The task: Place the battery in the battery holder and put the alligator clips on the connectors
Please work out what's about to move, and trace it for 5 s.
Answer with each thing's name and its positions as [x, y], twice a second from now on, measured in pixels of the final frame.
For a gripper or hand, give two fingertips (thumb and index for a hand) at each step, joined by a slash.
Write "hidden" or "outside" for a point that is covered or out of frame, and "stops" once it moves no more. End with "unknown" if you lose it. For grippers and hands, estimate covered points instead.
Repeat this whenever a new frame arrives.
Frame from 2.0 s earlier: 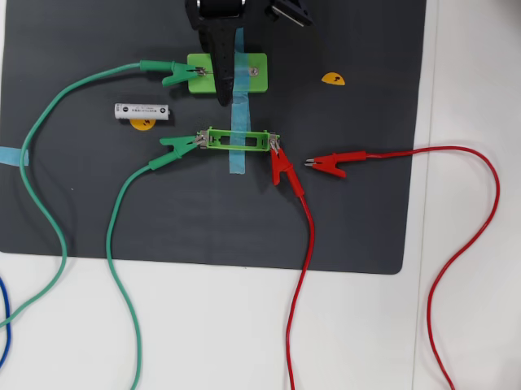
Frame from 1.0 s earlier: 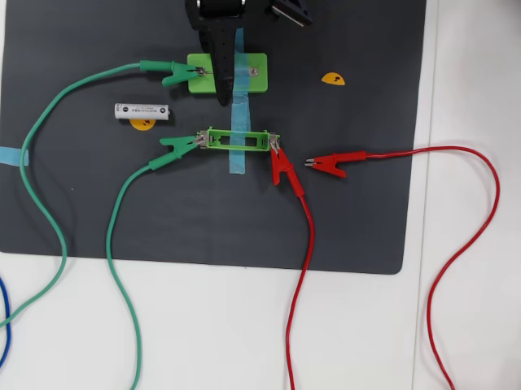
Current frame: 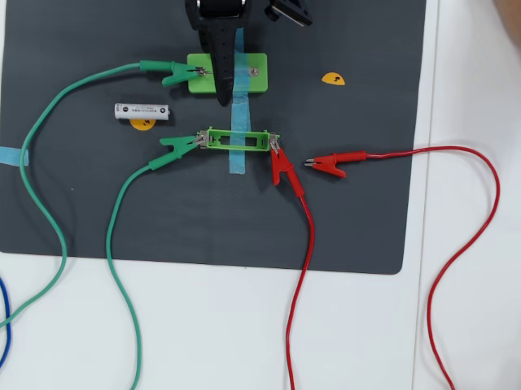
white AA battery: [142, 112] [142, 112] [142, 112] [142, 112] hidden hidden hidden hidden hidden hidden [246, 109]
black robot gripper: [224, 105]/[224, 97] [164, 126]/[168, 109] [104, 148]/[112, 120] [133, 139]/[138, 97] [134, 152]/[142, 100] [136, 157]/[143, 103] [138, 152]/[143, 104] [139, 145]/[143, 105] [140, 124]/[142, 105] [147, 127]/[148, 111] [230, 126]/[231, 106]
human hand: outside outside outside outside [497, 95]/[519, 148] [483, 104]/[515, 165] [477, 102]/[508, 163] [471, 105]/[501, 157] [458, 120]/[495, 127] outside outside

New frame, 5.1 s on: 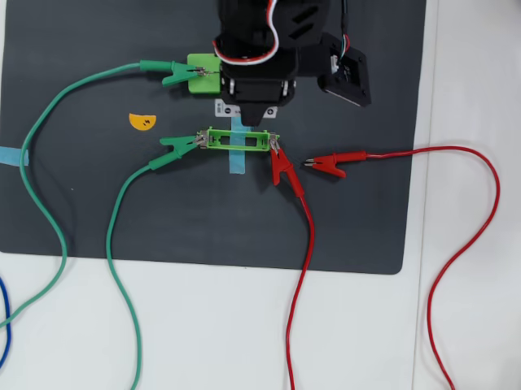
white AA battery: [246, 109] [253, 128] [245, 136] [242, 136] hidden hidden hidden [239, 142] stops
black robot gripper: [251, 125]/[252, 104] [257, 144]/[257, 123] [247, 154]/[248, 132] [243, 152]/[244, 131] [243, 158]/[244, 136] [242, 165]/[244, 136] [240, 163]/[243, 136] [243, 146]/[244, 135] [249, 147]/[249, 136] [281, 144]/[279, 123] [327, 148]/[322, 113]

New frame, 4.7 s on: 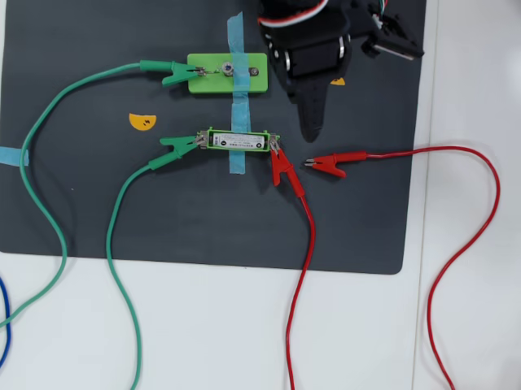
black robot gripper: [310, 141]/[305, 108] [338, 153]/[334, 116] [341, 167]/[342, 128] [344, 184]/[347, 143] [345, 185]/[350, 145] [342, 190]/[348, 148] [338, 195]/[345, 151] [335, 199]/[344, 152] [333, 201]/[342, 153] [334, 192]/[342, 153] [337, 180]/[342, 153]

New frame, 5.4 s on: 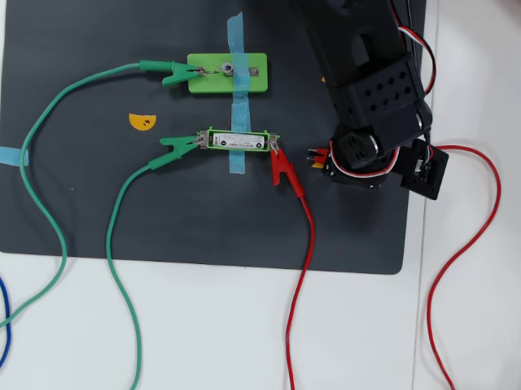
red alligator clip: [336, 158] [324, 130] [317, 93] [295, 71] [291, 73] [288, 80] [288, 79] [288, 79] [285, 78] [281, 78] [279, 78]
black robot gripper: [339, 170]/[343, 153] [327, 142]/[332, 125] [322, 104]/[327, 88] [299, 83]/[305, 67] [296, 85]/[301, 69] [293, 92]/[298, 76] [292, 91]/[299, 75] [291, 90]/[299, 75] [289, 90]/[295, 74] [285, 89]/[291, 73] [294, 100]/[298, 74]

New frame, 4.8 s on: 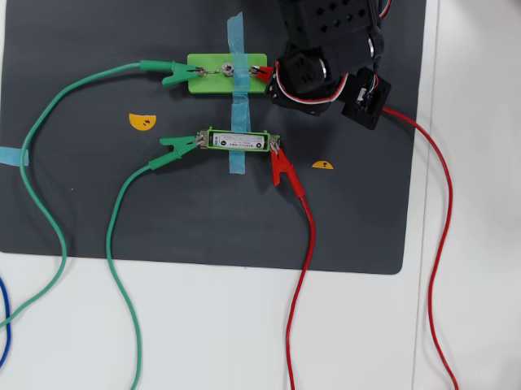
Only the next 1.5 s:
black robot gripper: [282, 89]/[288, 72] [313, 115]/[312, 76] [251, 113]/[251, 97] [226, 101]/[226, 94]

